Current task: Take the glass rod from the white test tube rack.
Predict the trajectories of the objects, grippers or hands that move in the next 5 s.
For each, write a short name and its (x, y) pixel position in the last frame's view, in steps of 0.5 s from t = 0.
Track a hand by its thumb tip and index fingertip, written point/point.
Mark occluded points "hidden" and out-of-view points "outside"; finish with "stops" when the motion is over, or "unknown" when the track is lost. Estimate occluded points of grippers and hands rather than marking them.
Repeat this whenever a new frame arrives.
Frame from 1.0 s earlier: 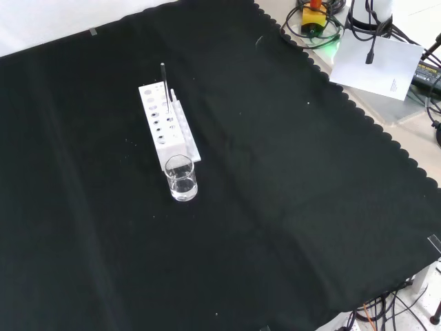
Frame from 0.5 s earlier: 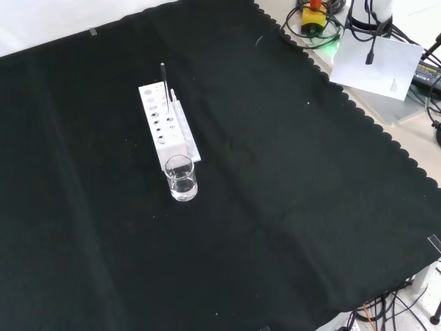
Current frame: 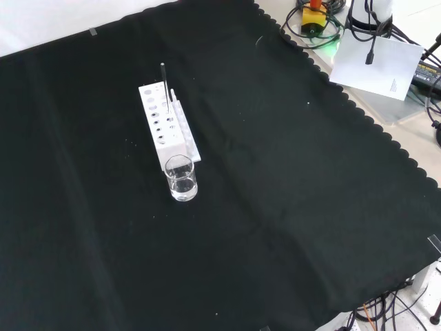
white robot hand: outside outside outside outside (167, 20)/(109, 7) (166, 27)/(110, 15) (170, 38)/(117, 29) (175, 49)/(123, 43) (177, 61)/(128, 57) (178, 68)/(131, 66) (176, 72)/(137, 74)

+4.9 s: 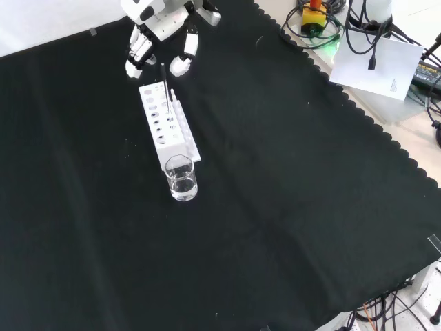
glass rod: (167, 99) (167, 99) (167, 99) (167, 99) (167, 99) (167, 95) (167, 91) (166, 87) (166, 75) (165, 63) (165, 56)
white robot hand: (176, 71)/(135, 73) (174, 74)/(143, 77) (173, 75)/(148, 79) (172, 76)/(153, 79) (171, 75)/(158, 78) (171, 71)/(159, 73) (171, 66)/(161, 69) (172, 62)/(162, 64) (173, 45)/(163, 47) (174, 29)/(164, 30) (175, 19)/(165, 19)

